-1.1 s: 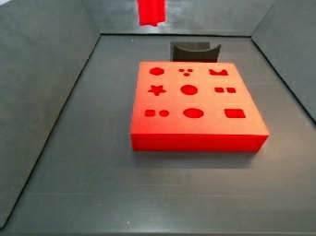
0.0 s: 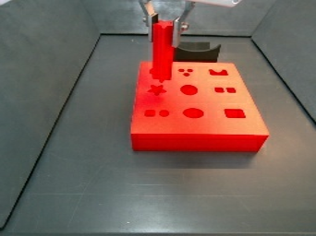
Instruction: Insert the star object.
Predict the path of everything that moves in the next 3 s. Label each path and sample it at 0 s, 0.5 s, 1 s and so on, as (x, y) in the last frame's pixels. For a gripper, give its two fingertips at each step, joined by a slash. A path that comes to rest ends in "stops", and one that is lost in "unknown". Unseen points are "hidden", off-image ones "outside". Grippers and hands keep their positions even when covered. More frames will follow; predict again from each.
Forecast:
red star peg: (162, 51) (160, 59) (158, 68) (157, 74) (156, 81) (154, 89) (156, 93)
robot gripper: (151, 41)/(175, 46) (149, 50)/(172, 54) (147, 59)/(170, 63) (146, 64)/(168, 68) (145, 71)/(166, 75) (143, 80)/(165, 84) (145, 85)/(166, 88)

